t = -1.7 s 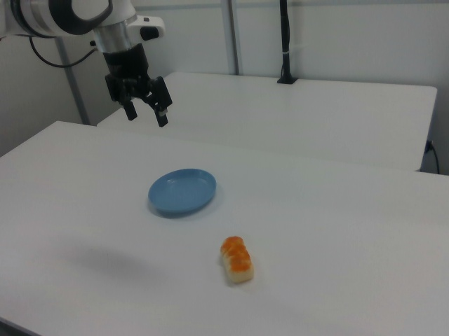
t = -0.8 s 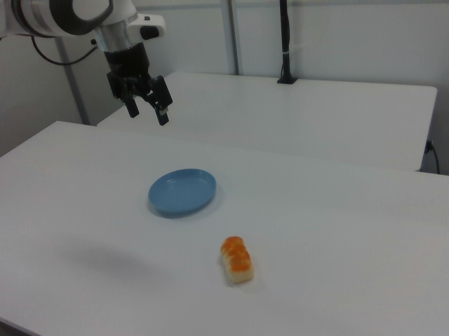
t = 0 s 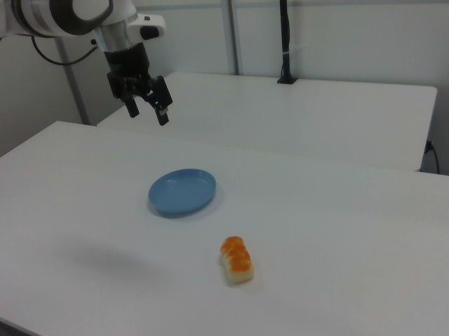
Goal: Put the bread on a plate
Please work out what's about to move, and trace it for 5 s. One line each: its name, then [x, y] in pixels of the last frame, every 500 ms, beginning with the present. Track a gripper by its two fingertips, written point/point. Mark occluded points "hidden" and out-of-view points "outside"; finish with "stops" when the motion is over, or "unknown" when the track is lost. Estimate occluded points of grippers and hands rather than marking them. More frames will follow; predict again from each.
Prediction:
gripper: [165, 123]/[138, 116] [165, 123]/[138, 116] [165, 123]/[138, 116] [165, 123]/[138, 116] [165, 123]/[138, 116] [164, 123]/[137, 117] [164, 123]/[137, 116] [164, 125]/[137, 118] [176, 145]/[146, 139] [204, 179]/[168, 176] [225, 200]/[185, 202]

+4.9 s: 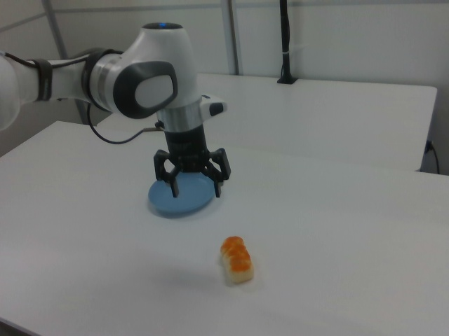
orange-topped bread roll: [237, 260] [237, 260] [237, 260] [237, 260] [239, 259] [240, 258] [228, 243] [206, 219] [185, 194] [177, 183] [178, 182]
gripper: [219, 195]/[180, 196] [244, 217]/[204, 224] [254, 234]/[217, 244] [255, 241]/[218, 251] [259, 249]/[224, 260] [254, 255]/[231, 262] [250, 254]/[234, 259] [229, 220]/[213, 223] [193, 185]/[178, 185] [184, 178]/[173, 176] [184, 180]/[175, 177]

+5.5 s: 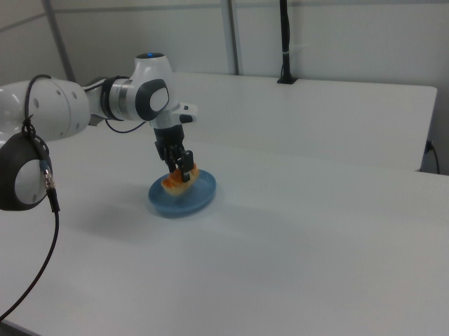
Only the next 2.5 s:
gripper: [187, 182]/[176, 176] [192, 177]/[174, 167] [188, 129]/[168, 121] [168, 107]/[140, 101] [172, 112]/[144, 106] [178, 118]/[150, 111]

